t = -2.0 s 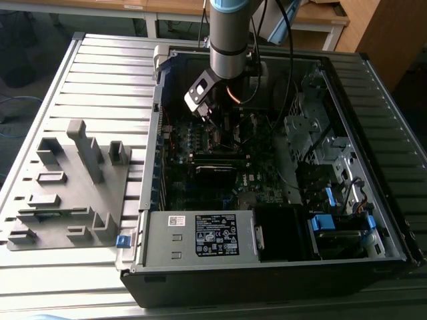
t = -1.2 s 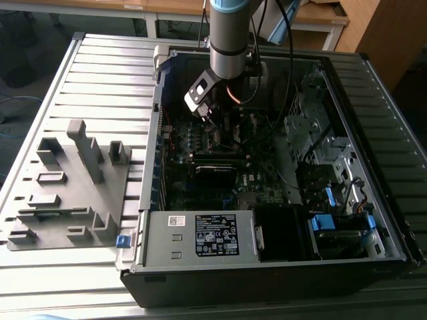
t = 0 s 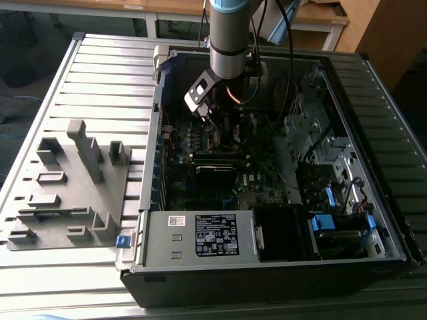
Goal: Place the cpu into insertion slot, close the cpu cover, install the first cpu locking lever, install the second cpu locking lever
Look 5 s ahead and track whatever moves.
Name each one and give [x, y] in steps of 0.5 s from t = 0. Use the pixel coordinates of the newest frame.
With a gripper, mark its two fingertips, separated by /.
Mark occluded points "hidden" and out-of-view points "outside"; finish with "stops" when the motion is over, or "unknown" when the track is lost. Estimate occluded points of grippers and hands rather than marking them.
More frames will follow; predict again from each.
gripper: [214, 148]/[214, 135] [214, 148]/[214, 135] [215, 149]/[214, 134] [215, 148]/[214, 134] [215, 147]/[214, 132] [215, 145]/[214, 131] [215, 145]/[214, 131] [215, 144]/[214, 133] [215, 142]/[214, 135] stops

